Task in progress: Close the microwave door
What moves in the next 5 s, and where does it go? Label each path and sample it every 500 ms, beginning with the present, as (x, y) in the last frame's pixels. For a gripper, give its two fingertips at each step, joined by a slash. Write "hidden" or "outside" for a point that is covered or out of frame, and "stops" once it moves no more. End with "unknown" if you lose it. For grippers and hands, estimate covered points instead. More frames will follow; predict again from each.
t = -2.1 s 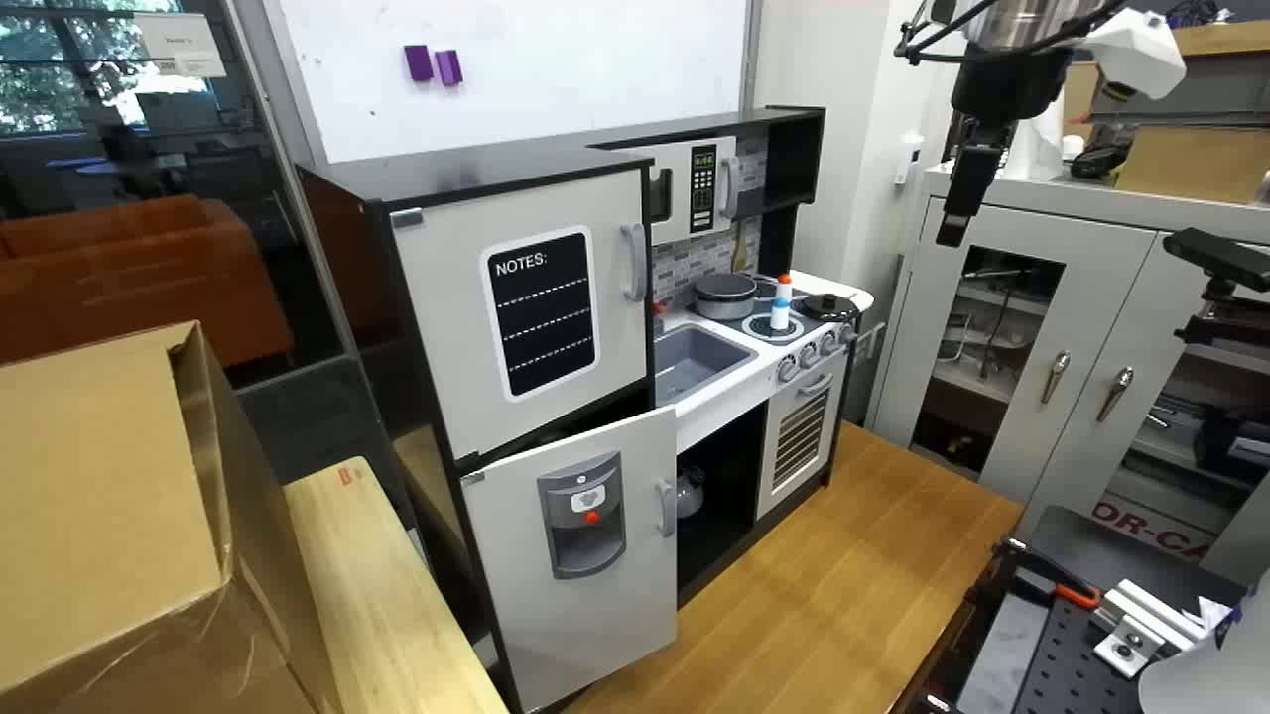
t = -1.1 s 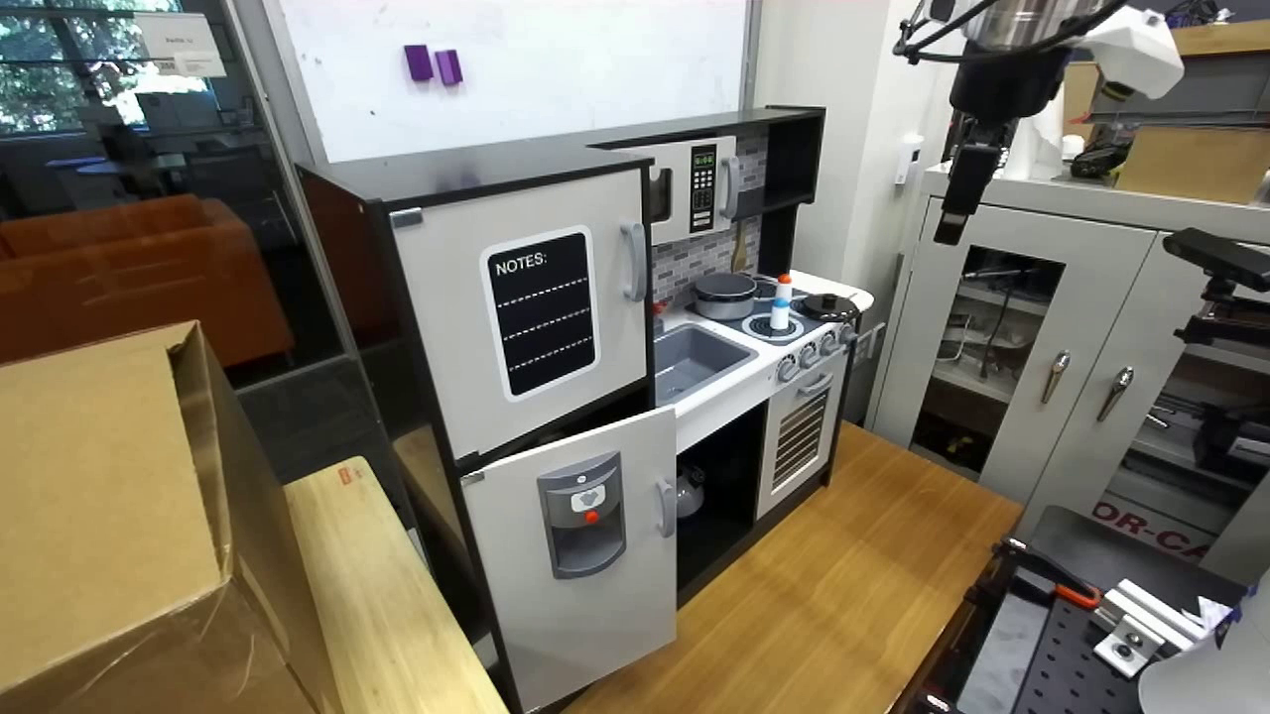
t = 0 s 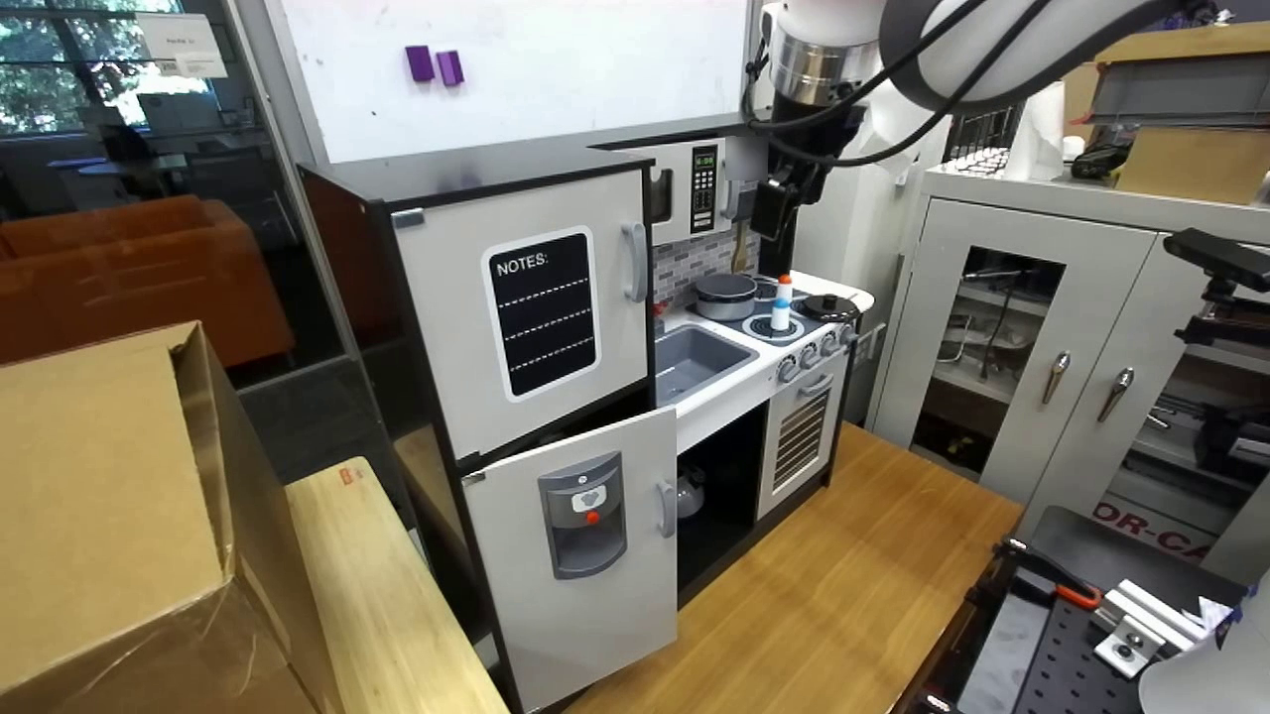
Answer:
gripper: (806, 196)/(772, 244) (808, 195)/(772, 243) (808, 195)/(772, 243) (814, 197)/(777, 244) (841, 218)/(800, 261) (848, 195)/(808, 240) (826, 173)/(785, 218) (812, 148)/(772, 193) (811, 147)/(771, 193) (788, 148)/(745, 188) (780, 153)/(738, 189)

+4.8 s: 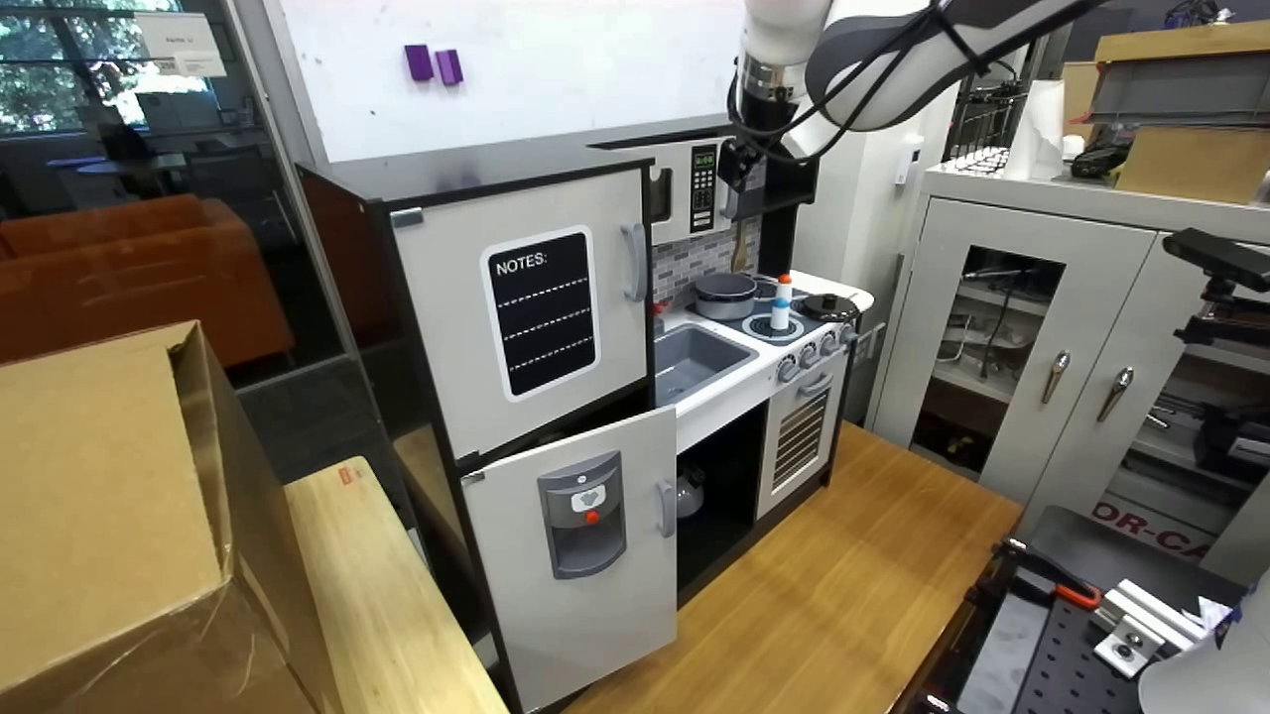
gripper: (781, 149)/(739, 187) (769, 162)/(727, 193) (771, 162)/(731, 194) (770, 162)/(730, 194) (770, 163)/(730, 194) (729, 184)/(687, 205) (718, 184)/(676, 202) stops

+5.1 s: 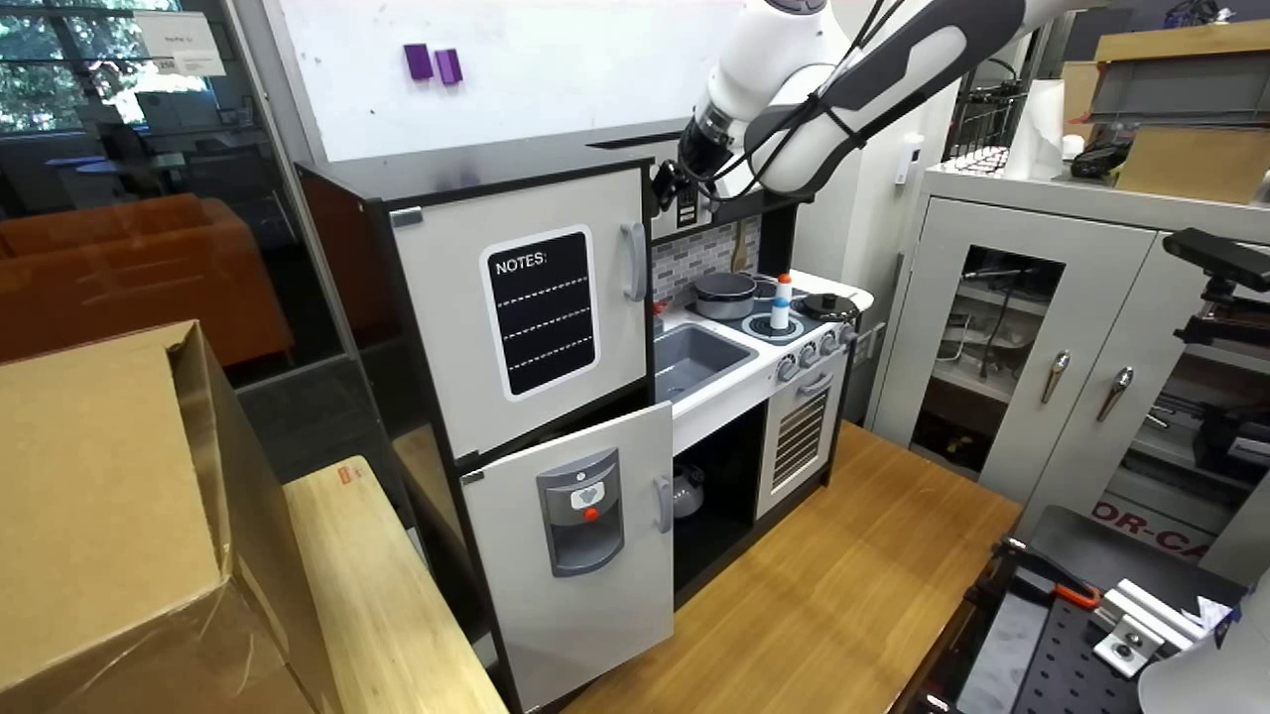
gripper: (707, 188)/(665, 206) (704, 191)/(662, 210) (744, 189)/(702, 211) (783, 209)/(741, 234) (816, 208)/(771, 232) (844, 201)/(798, 223) (887, 166)/(838, 183) (898, 138)/(846, 148) stops

